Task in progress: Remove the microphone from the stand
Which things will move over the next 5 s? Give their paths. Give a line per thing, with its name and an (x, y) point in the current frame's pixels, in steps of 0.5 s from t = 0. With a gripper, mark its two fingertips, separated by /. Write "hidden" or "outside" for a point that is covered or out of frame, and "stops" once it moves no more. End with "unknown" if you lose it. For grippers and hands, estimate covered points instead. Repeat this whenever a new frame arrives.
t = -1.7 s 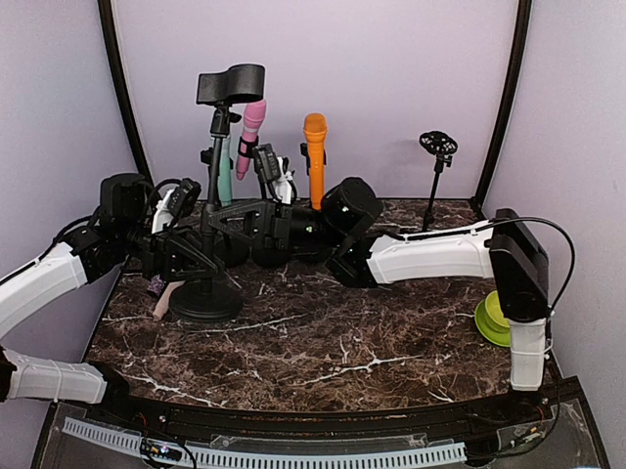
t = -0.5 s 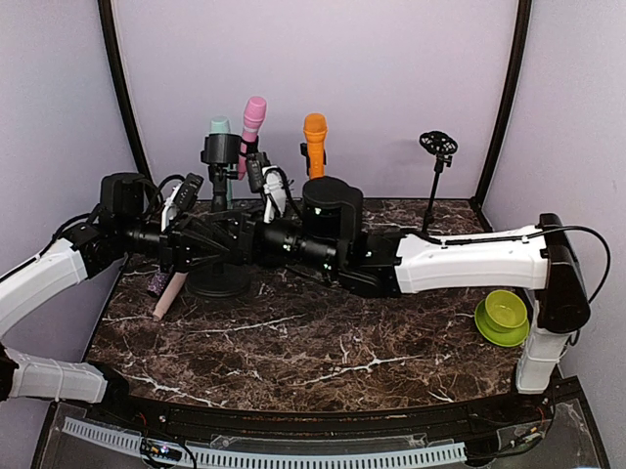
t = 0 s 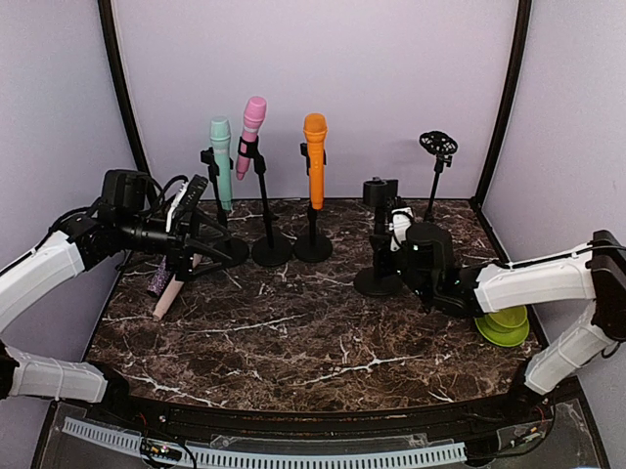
black microphone stand with rounded clip: (379, 240) (421, 245) (440, 254) (440, 263) stops
orange microphone: (315, 160) (315, 160) (315, 160) (315, 160) (315, 160) (315, 160) (315, 160) (316, 159) (311, 164) (288, 187) (254, 220)
black microphone stand with spring clamp: (313, 209) (313, 209) (313, 209) (313, 209) (313, 209) (313, 209) (313, 209) (313, 208) (311, 212) (289, 237) (253, 276)
robot's left gripper: (230, 234)/(230, 262) (231, 233)/(232, 260) (227, 225)/(231, 253) (219, 215)/(228, 233) (203, 216)/(215, 230) (197, 213)/(210, 226) (195, 213)/(207, 226) (194, 212)/(205, 226) (191, 210)/(203, 226) (192, 212)/(203, 229) (190, 216)/(194, 242)
robot's right gripper: (371, 238)/(379, 236) (436, 239)/(444, 239) (432, 243)/(456, 246) (436, 237)/(472, 248) (433, 222)/(467, 233) (313, 150)/(357, 151) (296, 175)/(332, 166) (301, 154)/(326, 148) (306, 151)/(317, 149) (288, 181)/(300, 176) (252, 214)/(264, 207)

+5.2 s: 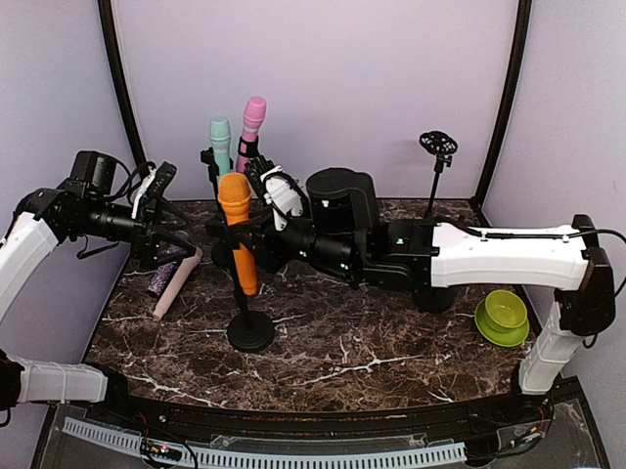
orange microphone: (241, 233) (241, 236) (237, 239) (236, 238) (237, 209) (265, 164) (265, 165) (280, 175) (299, 179) (303, 180) (314, 156)
black microphone stand with spring clamp: (241, 290) (241, 291) (239, 291) (239, 291) (242, 292) (282, 301) (293, 309) (298, 311) (304, 312) (307, 312) (288, 289)
robot's left gripper: (192, 223)/(194, 251) (205, 217)/(198, 252) (221, 216)/(208, 249) (220, 227)/(214, 242) (222, 226)/(216, 241) (222, 205)/(211, 247) (228, 216)/(215, 259) (276, 215)/(258, 254) (298, 237)/(273, 277) (301, 252)/(293, 265) (282, 233)/(277, 246)
robot's right gripper: (235, 226)/(246, 218) (215, 230)/(241, 210) (213, 221)/(231, 206) (213, 221)/(231, 207) (215, 184)/(234, 169) (246, 118)/(266, 107) (231, 128)/(251, 117) (241, 139)/(260, 128) (264, 140)/(282, 129) (272, 138)/(290, 129) (282, 114)/(302, 105)

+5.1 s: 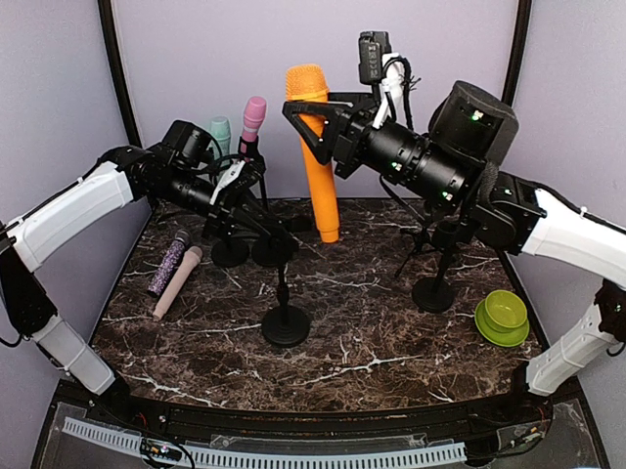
orange microphone: (316, 151) (318, 149) (235, 181) (198, 194) (200, 200) (201, 224) (203, 263) (206, 278) (202, 284) (203, 289) (203, 289)
black microphone stand with spring clamp: (284, 284) (272, 274) stops
robot's left gripper: (273, 224)/(269, 236) (257, 198)/(250, 237) (211, 179)/(203, 223) (206, 213)/(198, 240) (205, 222)/(205, 232) (194, 235)/(200, 245) (191, 274)/(197, 282) (193, 284)/(200, 291) (188, 289)/(195, 296) (184, 279)/(197, 291) (187, 250)/(199, 262)
robot's right gripper: (287, 106)/(307, 98) (291, 101)/(310, 94) (205, 142)/(225, 132) (167, 156)/(186, 147) (168, 169)/(205, 152) (256, 128)/(303, 121) (331, 197)/(364, 189) (317, 258)/(360, 249) (274, 296)/(313, 274) (257, 300)/(289, 279) (262, 289)/(291, 274)

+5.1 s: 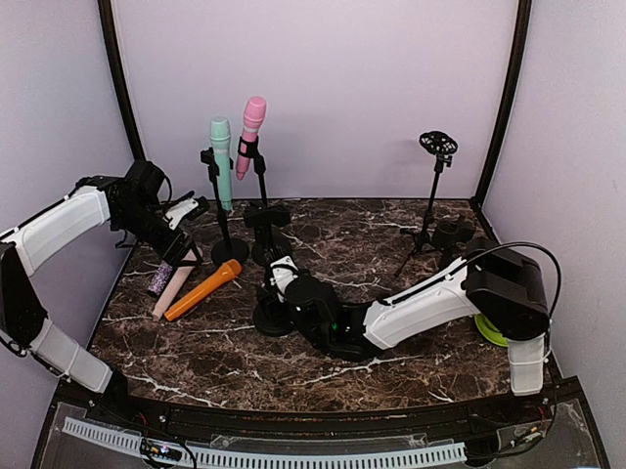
black microphone stand with spring clamp: (272, 274) (269, 264) (259, 240) (239, 223) (229, 226) (226, 216) (224, 206) (224, 206) (221, 204) (218, 201) (217, 198)
robot's left gripper: (188, 251)/(200, 262) (193, 253)/(203, 265) (213, 257)/(215, 270) (228, 257)/(228, 270) (228, 274)/(228, 276) (229, 256)/(229, 259) (228, 251)/(228, 255) (227, 250)/(227, 254) (228, 254)/(227, 258) (218, 258)/(213, 260) (224, 245)/(221, 248)
robot's right gripper: (258, 285)/(286, 271) (264, 273)/(272, 269) (245, 244)/(254, 240) (221, 238)/(230, 234) (210, 235)/(219, 231) (207, 234)/(232, 228) (211, 205)/(227, 204) (213, 217)/(224, 216) (218, 218)/(226, 216) (210, 220)/(210, 217) (211, 213)/(224, 211)

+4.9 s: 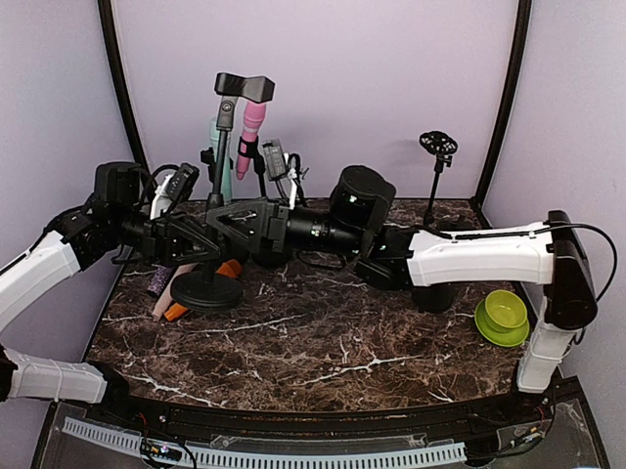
black microphone stand with spring clamp: (216, 196) (219, 203) (218, 222) (247, 232) (302, 240) (361, 221) (370, 213) stops
robot's left gripper: (222, 248)/(218, 251) (227, 237)/(227, 241) (226, 240)/(226, 244) (226, 242)/(222, 248) (213, 228)/(219, 253) (198, 233)/(206, 256) (193, 229)/(204, 252) (187, 227)/(201, 247) (177, 233)/(195, 250) (174, 242)/(192, 261) (174, 243)/(191, 263)
robot's right gripper: (209, 218)/(217, 214) (207, 214)/(228, 210) (209, 206)/(219, 204) (206, 206)/(215, 204) (296, 225)/(306, 222) (355, 209)/(363, 208) (367, 198)/(375, 198) (354, 212)/(384, 211) (300, 196)/(329, 192) (258, 174)/(281, 167) (257, 180)/(276, 173)

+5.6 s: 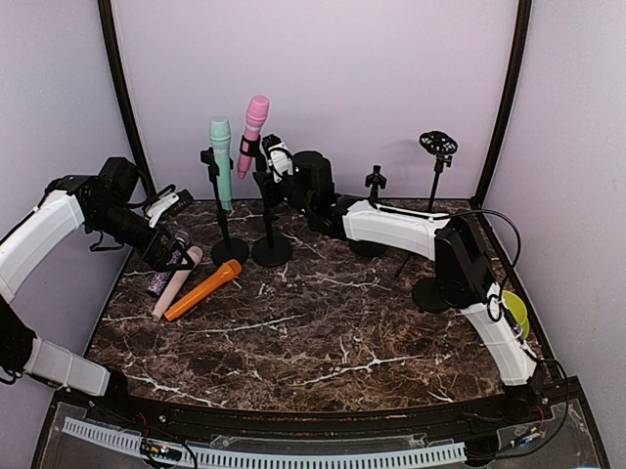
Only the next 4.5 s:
pink microphone: (252, 136) (259, 137) (245, 164) (242, 185) (253, 187) (248, 188) (248, 186) (250, 185) stops
black microphone stand with ring holder: (267, 206) (271, 207) (268, 241) (268, 269) (272, 268) stops
robot's left gripper: (176, 247)/(192, 265) (176, 246)/(191, 265) (172, 233)/(189, 252) (169, 235)/(184, 258) (177, 245)/(188, 265) (216, 246)/(221, 265) (243, 228)/(253, 246) (259, 227)/(266, 240) (267, 224)/(270, 231) (268, 222)/(272, 229)
robot's right gripper: (257, 176)/(271, 169) (261, 172)/(268, 169) (255, 208)/(263, 203) (249, 230)/(258, 225) (246, 201)/(288, 187) (226, 166)/(273, 150) (232, 169)/(261, 157) (237, 166)/(262, 157) (235, 165)/(260, 157) (240, 164)/(266, 157)

